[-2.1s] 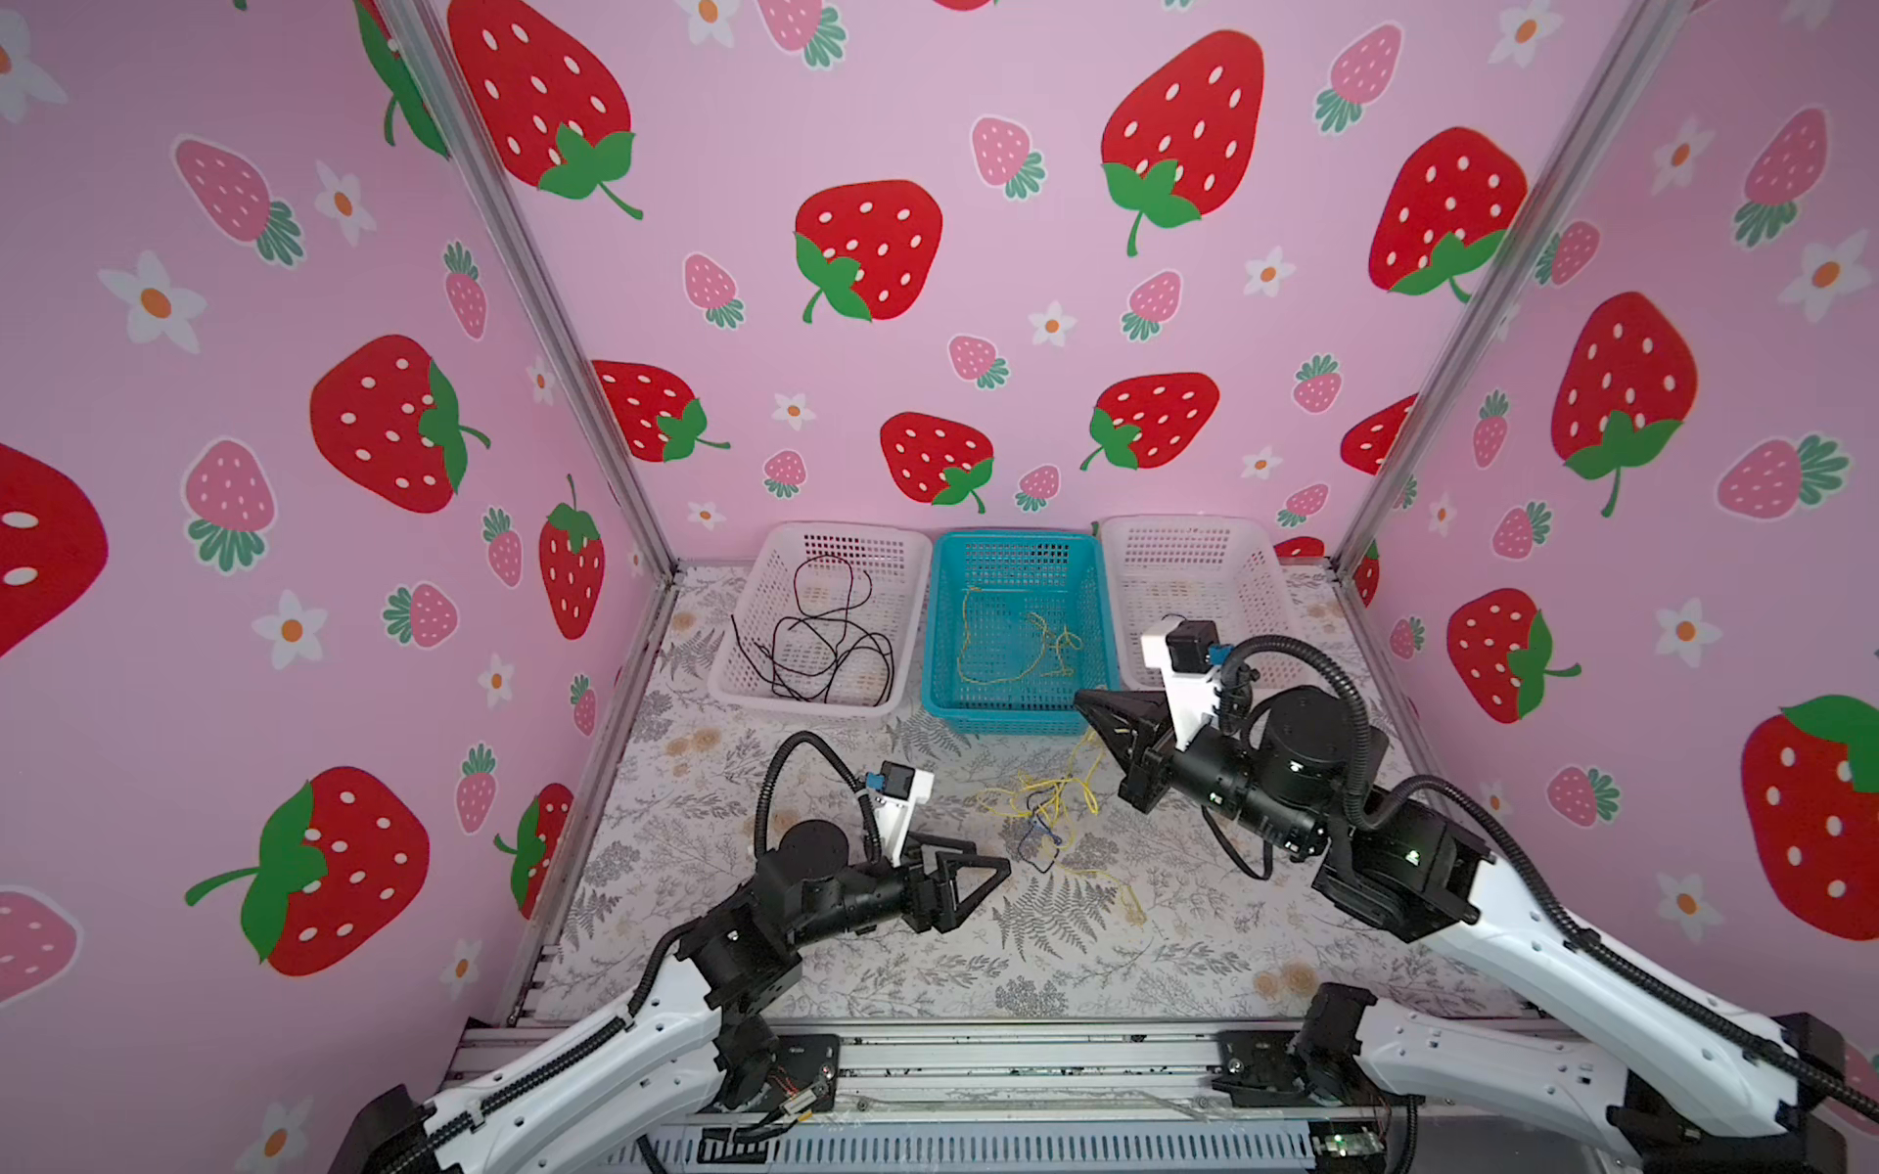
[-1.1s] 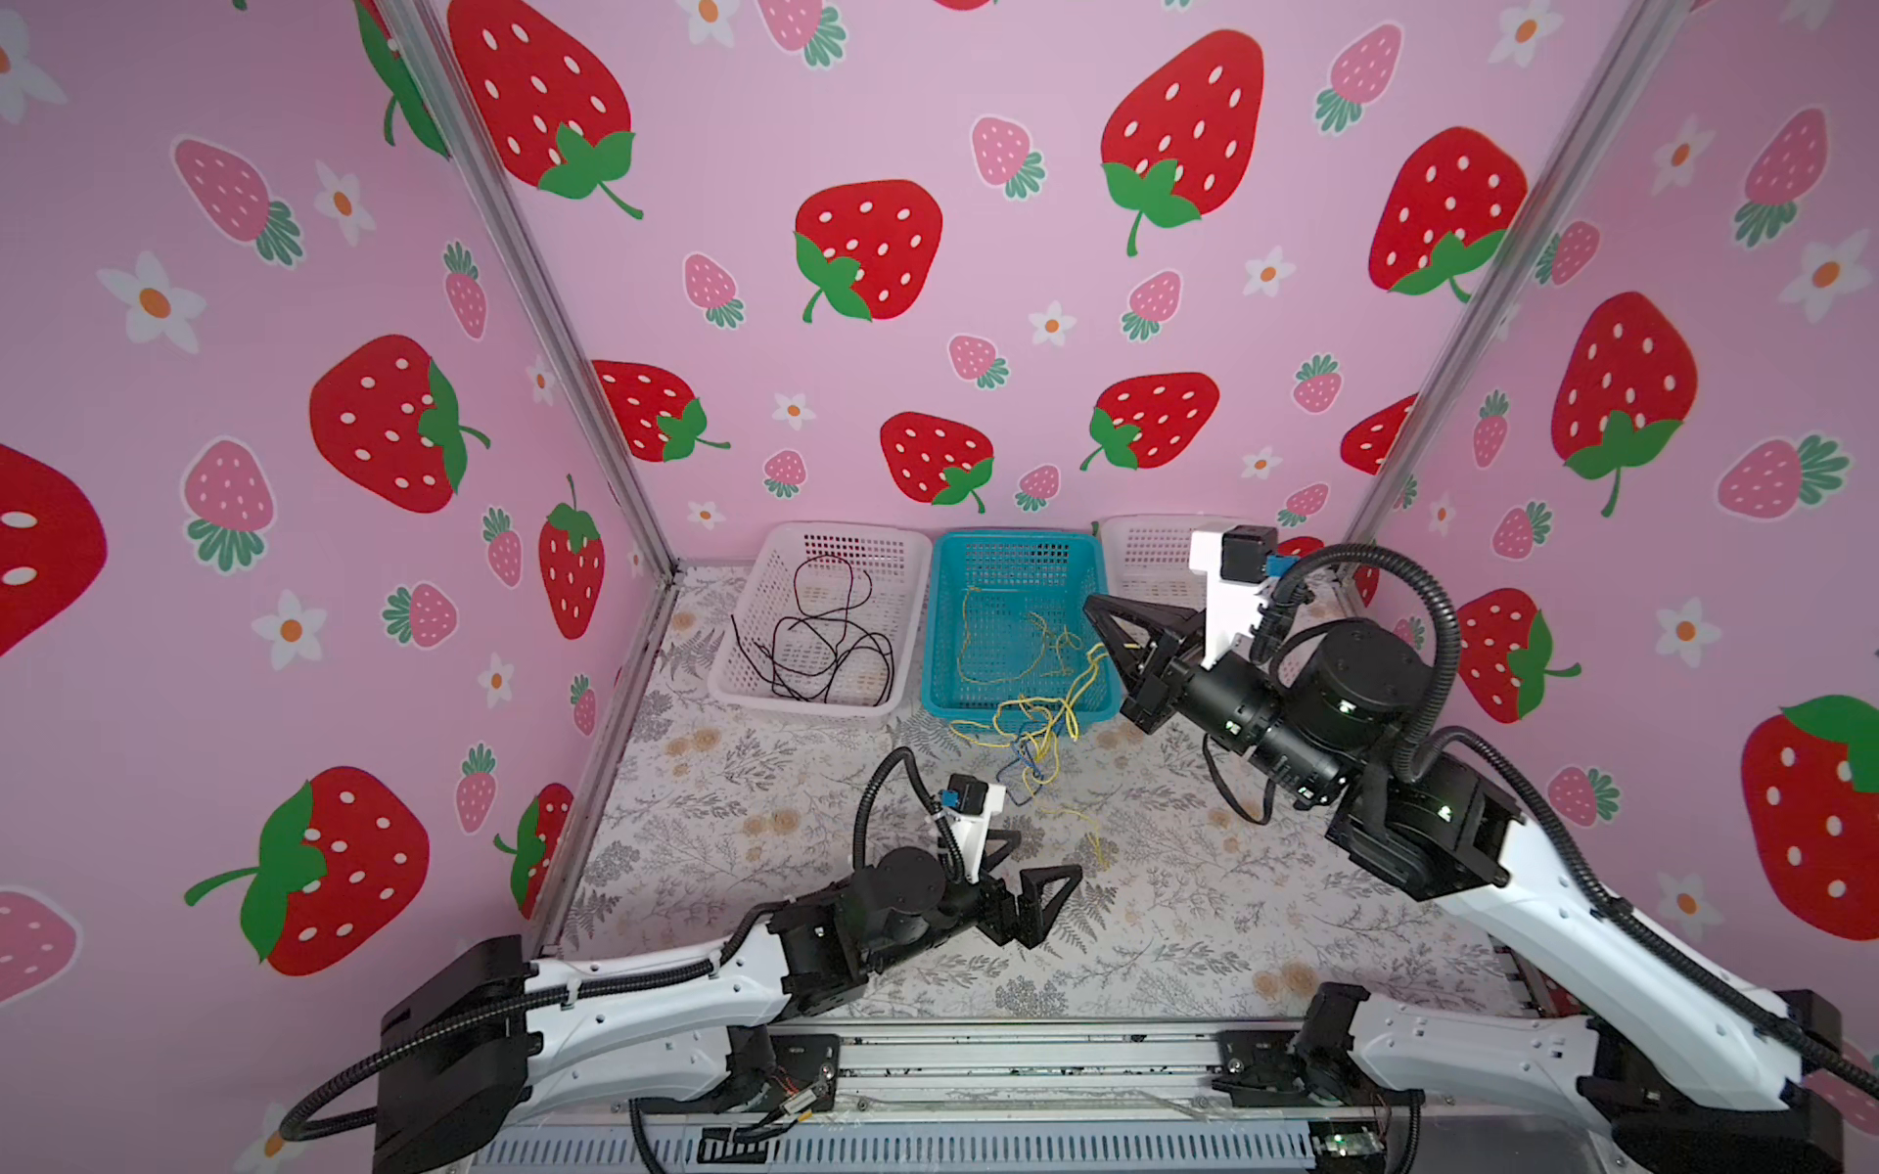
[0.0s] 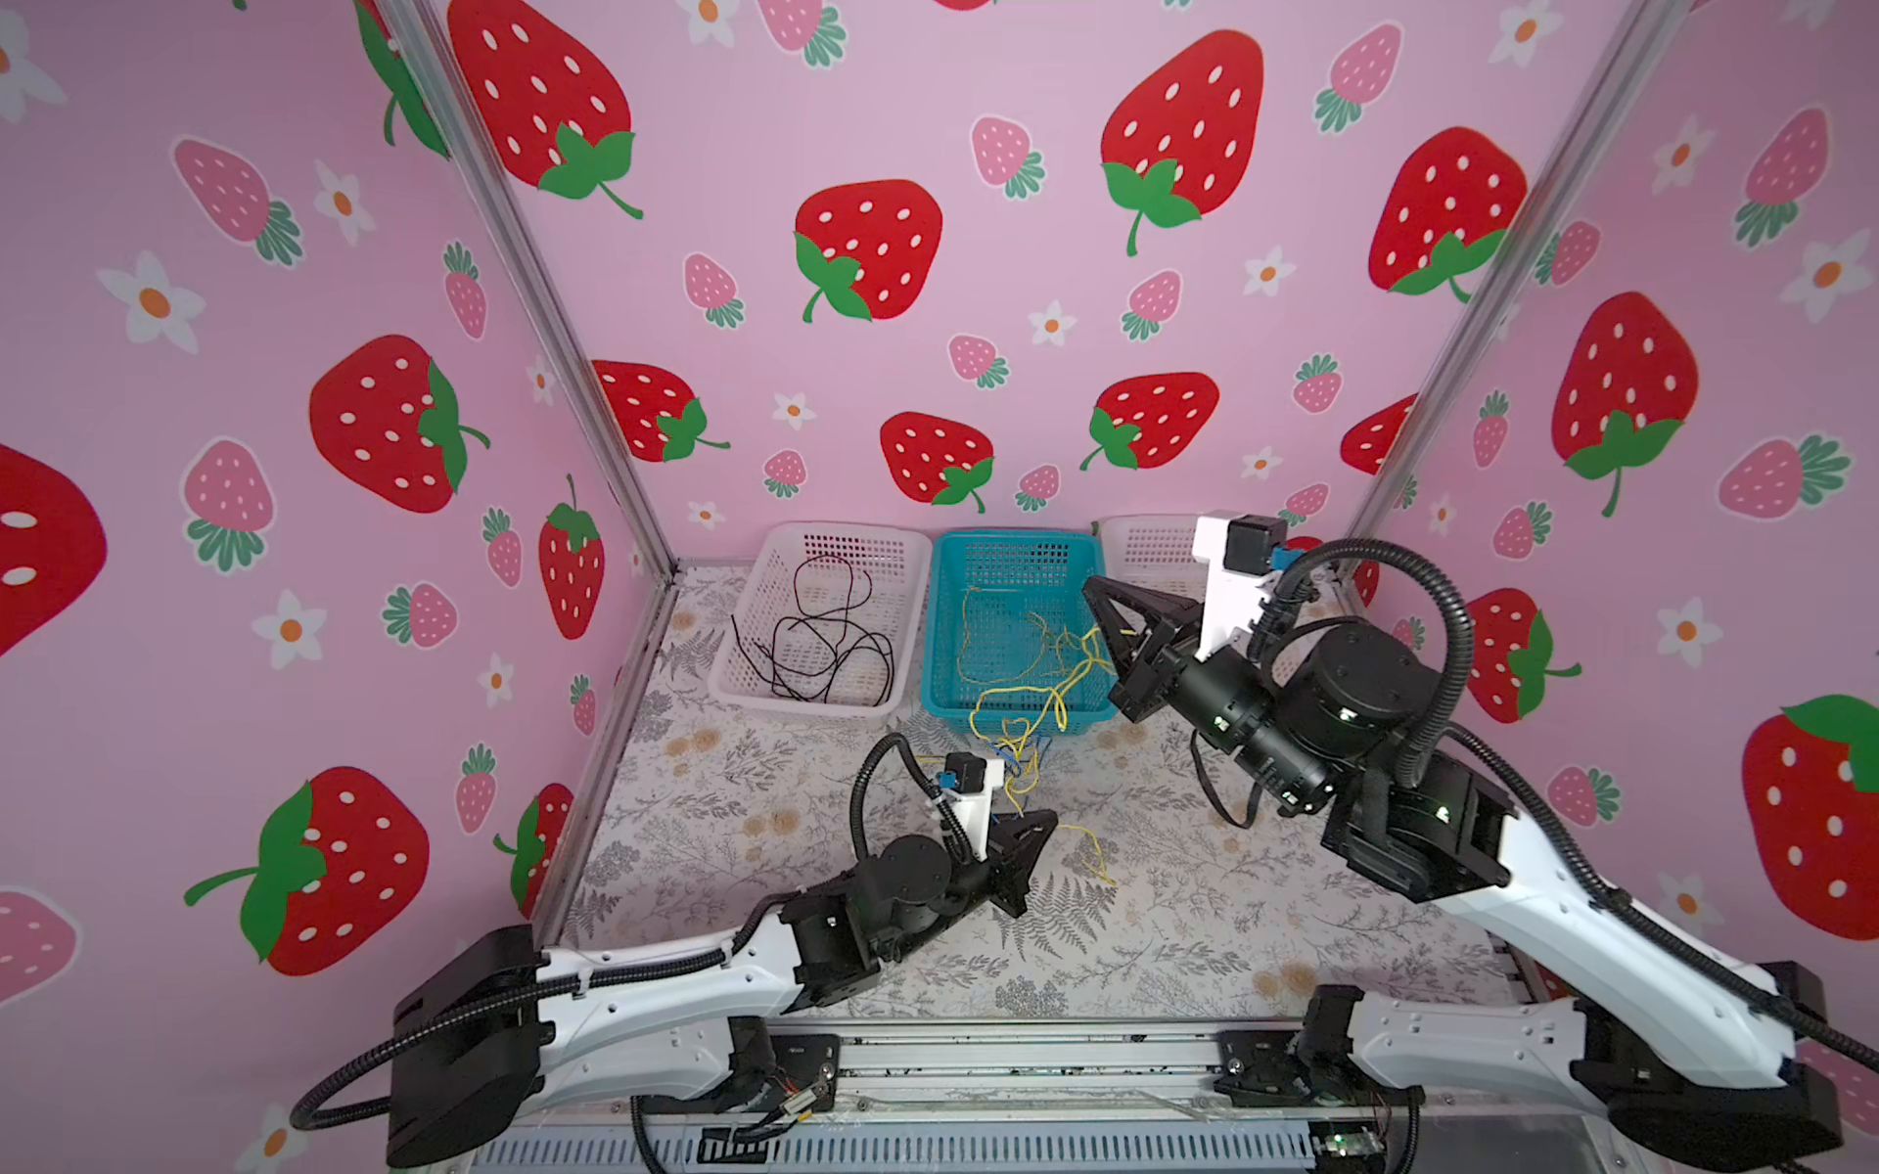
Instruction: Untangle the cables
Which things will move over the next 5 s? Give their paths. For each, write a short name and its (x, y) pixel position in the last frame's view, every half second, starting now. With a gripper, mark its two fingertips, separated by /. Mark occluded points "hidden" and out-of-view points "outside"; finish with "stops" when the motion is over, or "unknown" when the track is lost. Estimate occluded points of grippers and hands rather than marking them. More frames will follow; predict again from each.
yellow cable: (1042, 701) (1026, 755) (1037, 787) (1089, 787) (1116, 793) (1041, 823) (1017, 824) (1004, 820) (1019, 792) (1049, 743) (1071, 707)
yellow cable: (1019, 748) (1010, 814) (995, 857) (972, 863) (957, 872) (973, 886) (986, 883) (992, 881) (999, 883) (1007, 864) (1010, 836)
yellow cable: (1016, 740) (1003, 796) (987, 834) (967, 842) (953, 849) (961, 855) (974, 855) (981, 846) (991, 857) (1002, 842) (1006, 812)
blue cable: (1022, 769) (979, 800) (954, 821) (952, 826) (952, 833) (956, 845) (964, 846) (969, 849) (997, 869) (1019, 855) (1022, 822)
robot's left gripper: (1053, 816)/(1055, 817) (1042, 855)/(1044, 856) (944, 892)/(945, 894) (943, 907)/(945, 909) (928, 885)/(930, 885) (958, 880)/(961, 881) (977, 859)/(978, 859) (979, 858)/(981, 859) (984, 869)/(986, 869) (976, 892)/(978, 892) (979, 872)/(981, 873)
robot's right gripper: (1089, 584)/(1091, 583) (1171, 577)/(1174, 578) (1238, 659)/(1240, 659) (1313, 712)/(1315, 713) (1355, 663)/(1356, 664) (1274, 683)/(1314, 703) (1111, 762)/(1140, 749) (1068, 786)/(1087, 799) (1045, 757)/(1052, 762) (1068, 691)/(1069, 691) (1123, 660)/(1126, 660)

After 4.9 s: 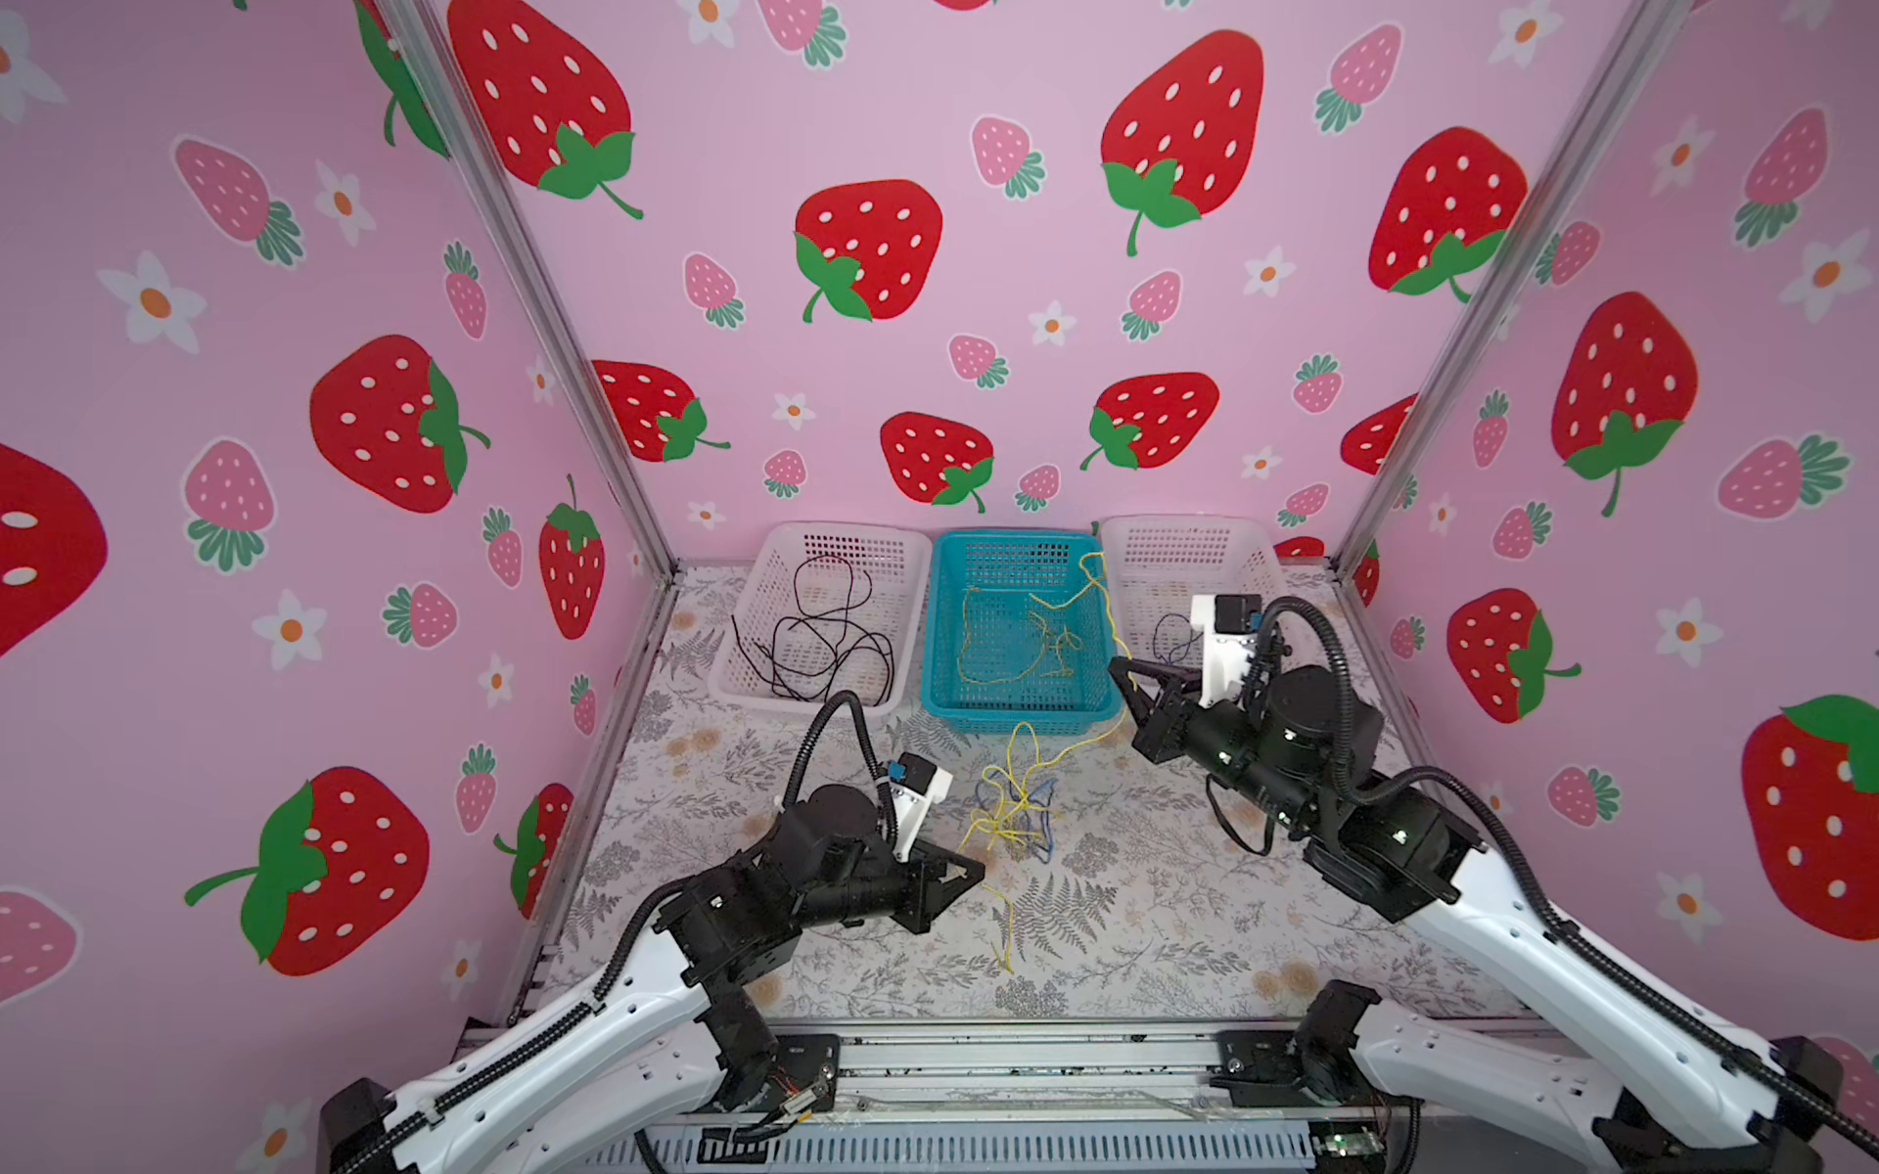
yellow cable: (1072, 704) (1060, 731) (1013, 758) (976, 742) (991, 689) (1007, 637) stops
yellow cable: (1010, 836) (1018, 856) (1030, 890) (1052, 883) (1091, 838) (1130, 792) (1130, 790) (1124, 784) (1114, 775) (1104, 766) (1075, 772)
yellow cable: (1007, 813) (1007, 825) (1021, 871) (1035, 897) (1039, 883) (1042, 869) (1040, 862) (1035, 867) (1028, 878) (1021, 889) (1047, 858)
blue cable: (1025, 822) (998, 855) (1013, 896) (1053, 899) (1058, 896) (1063, 892) (1058, 888) (1052, 888) (1044, 890) (1036, 892) (1061, 869)
robot's left gripper: (979, 872)/(980, 873) (1014, 880)/(1015, 881) (1001, 828)/(1001, 830) (983, 735)/(984, 735) (1015, 618)/(1017, 618) (1003, 636)/(1031, 634) (993, 680)/(1048, 692) (987, 823)/(1033, 855) (1008, 838)/(1034, 863) (1030, 857)/(1031, 858) (981, 804)/(983, 805)
robot's right gripper: (1117, 660)/(1119, 660) (1076, 728)/(1078, 728) (1115, 764)/(1118, 764) (1158, 771)/(1161, 770) (1167, 770)/(1169, 770) (1172, 765)/(1175, 765) (1171, 758)/(1173, 758) (1155, 757)/(1157, 756) (1132, 764)/(1134, 762) (1128, 764)/(1130, 762) (1120, 779)/(1122, 778)

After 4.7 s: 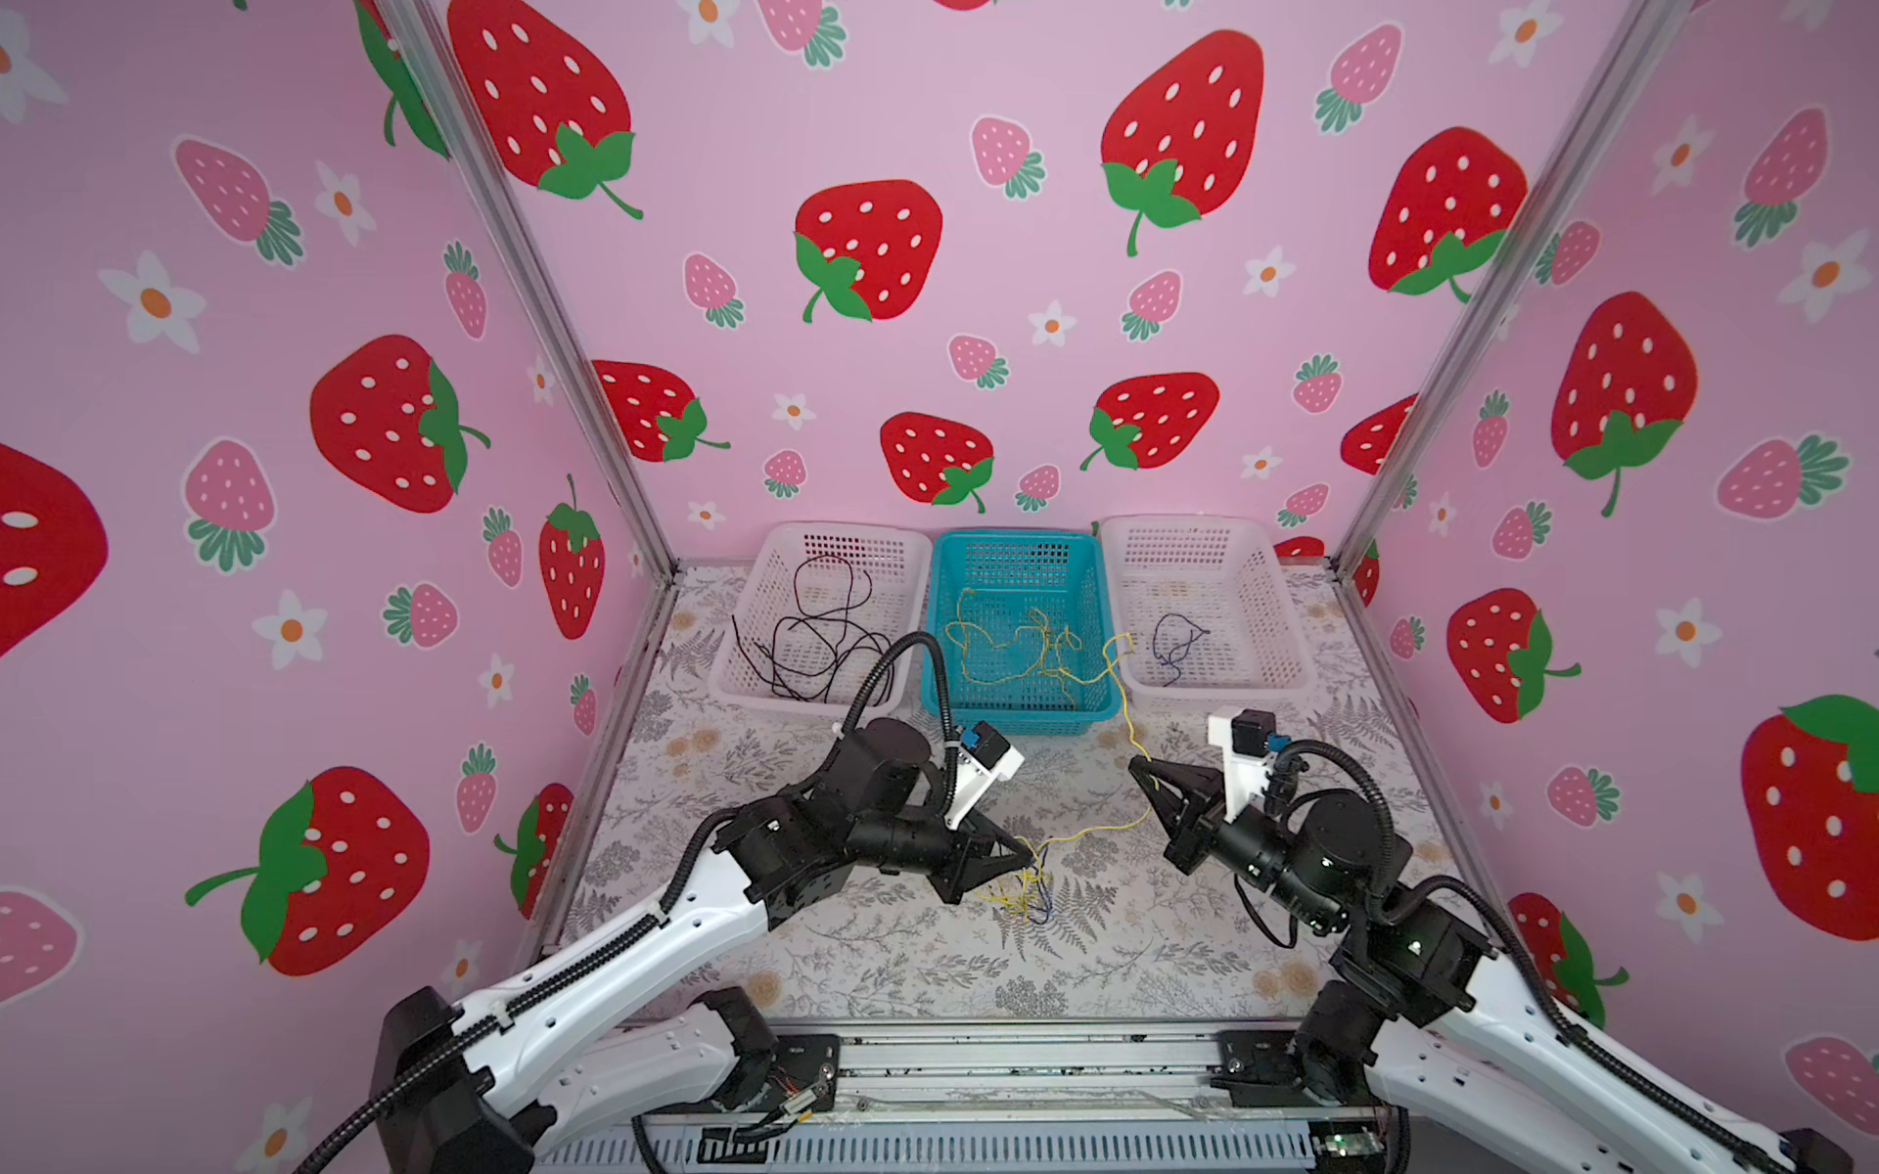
yellow cable: (1101, 763) (1062, 777) (1032, 775) (1025, 733) (1046, 708) (1060, 636) (1025, 627) stops
yellow cable: (1019, 892) (1061, 841) (1085, 802) (1058, 796) (1059, 814) (1048, 825) stops
blue cable: (1033, 892) (1074, 857) (1090, 822) (1037, 788) (1098, 806) (1095, 833) stops
robot's left gripper: (1027, 855)/(1029, 857) (963, 798)/(964, 799) (905, 742)/(906, 743) (949, 686)/(950, 687) (971, 666)/(971, 667) (975, 593)/(976, 595) (1002, 555)/(1005, 556) (1020, 635)/(1023, 635) (1011, 659)/(1013, 659) (980, 659)/(1023, 664) (953, 609)/(1021, 617)
robot's right gripper: (1128, 766)/(1130, 764) (1131, 766)/(1133, 766) (1149, 780)/(1180, 779) (1101, 827)/(1128, 803) (1096, 813)/(1125, 795) (1087, 812)/(1124, 794) (1110, 813)/(1147, 796) (1112, 834)/(1150, 828) (1114, 849)/(1147, 846) (1118, 843)/(1133, 841) (1118, 821)/(1134, 818)

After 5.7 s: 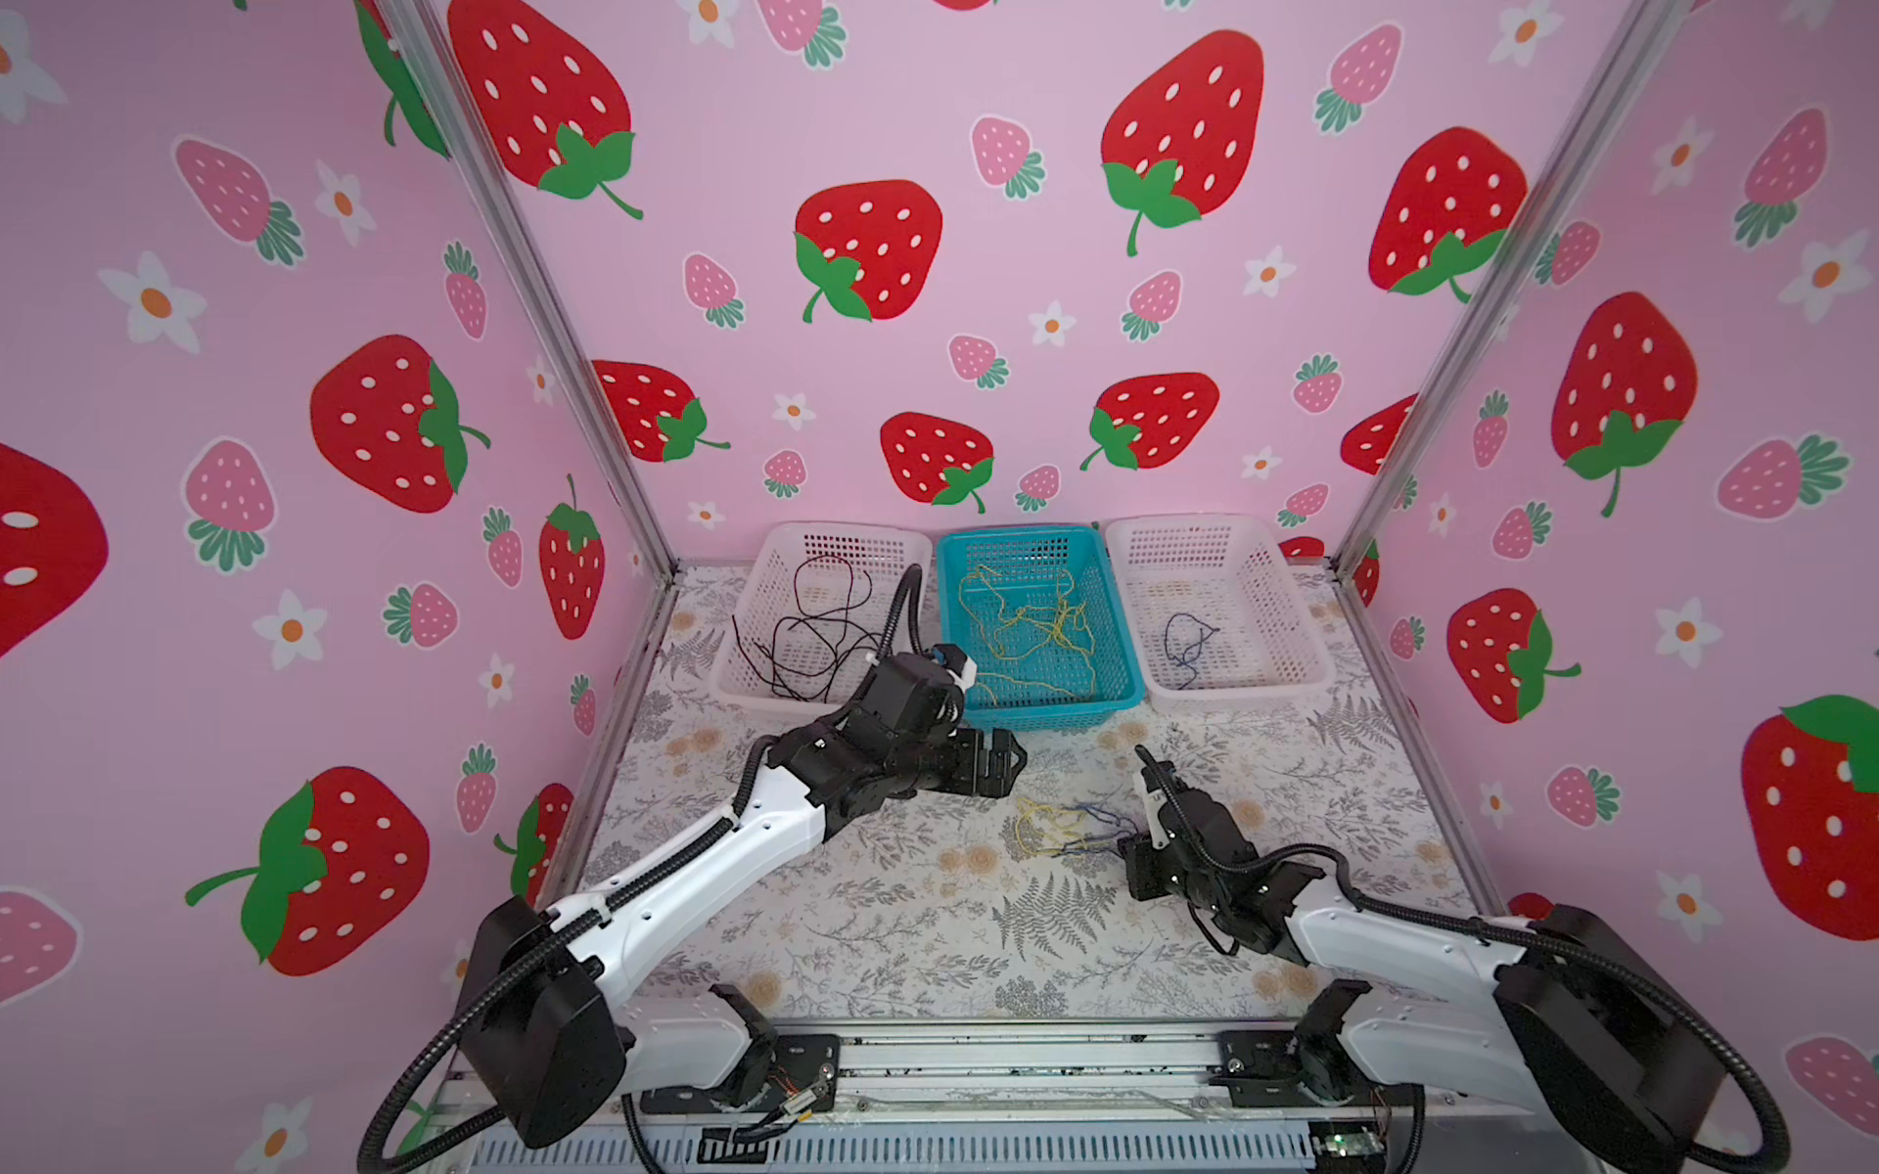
yellow cable: (1048, 825) (1044, 831) (1042, 834) (1042, 834) (1043, 835) (1048, 827) (1058, 780) (1067, 733) (1066, 679) (1048, 652) (1041, 663)
blue cable: (1101, 831) (1103, 803) (1135, 732) (1213, 641) stops
robot's left gripper: (955, 751)/(1025, 758) (973, 799)/(1038, 810) (982, 800)/(1043, 809) (969, 821)/(1031, 823) (970, 828)/(1036, 837) (991, 797)/(1045, 818) (1004, 808)/(1029, 821) (1007, 805)/(1009, 806) (1028, 660)/(1031, 661) (1026, 642)/(1028, 643) (998, 623)/(1047, 634)
robot's right gripper: (1118, 845)/(1126, 844) (1119, 814)/(1121, 813) (1149, 765)/(1151, 764) (1242, 643)/(1245, 644) (1226, 648)/(1258, 661) (1214, 644)/(1252, 654) (1217, 648)/(1255, 657) (1218, 654)/(1256, 662) (1203, 716)/(1240, 722) (1207, 719)/(1246, 726) (1206, 717)/(1268, 728)

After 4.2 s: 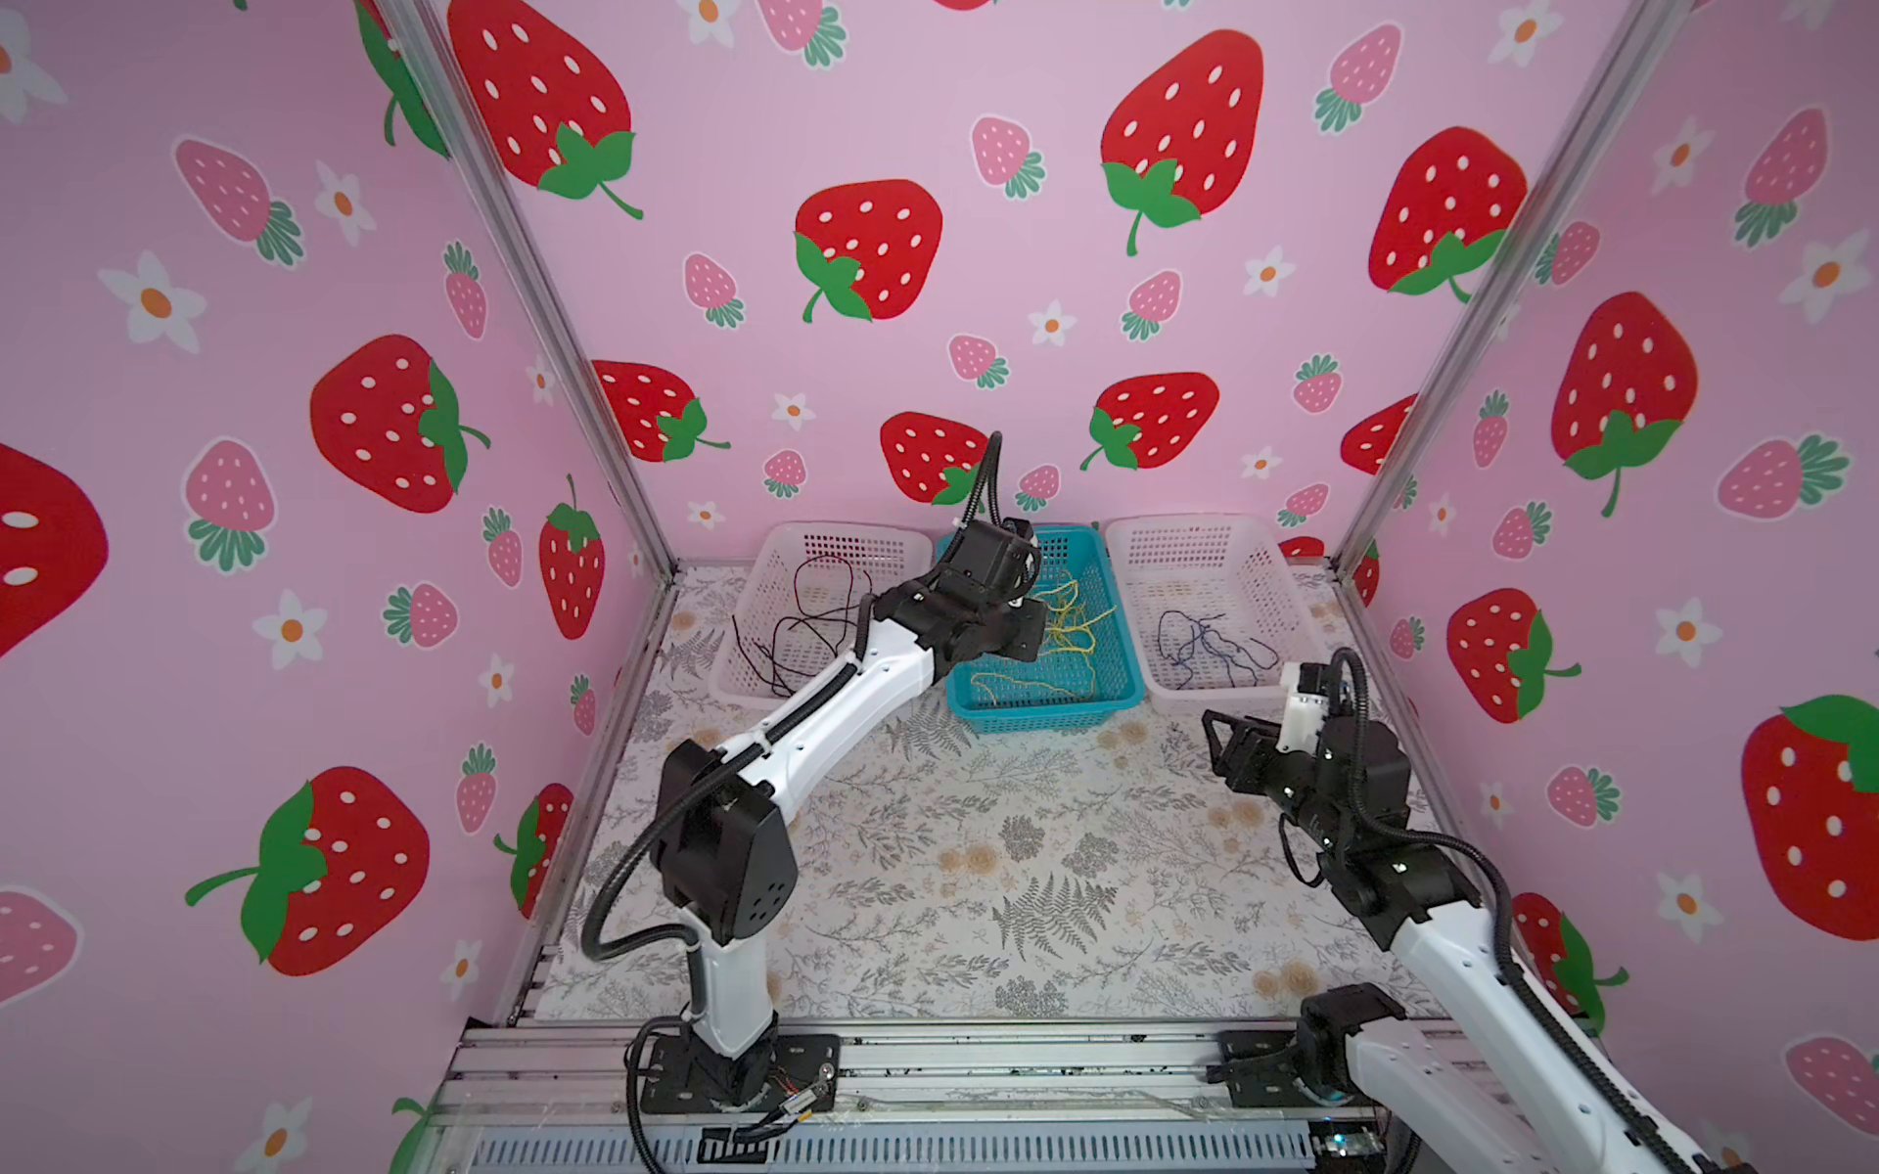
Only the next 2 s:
robot's left gripper: (1027, 623)/(1029, 624) (1021, 634)/(1037, 637) (956, 608)/(1027, 622) (783, 707)/(863, 707) (707, 736)/(781, 715)
robot's right gripper: (1204, 716)/(1240, 722) (1208, 719)/(1248, 726) (1234, 703)/(1308, 716) (1265, 720)/(1348, 741) (1268, 729)/(1349, 748)

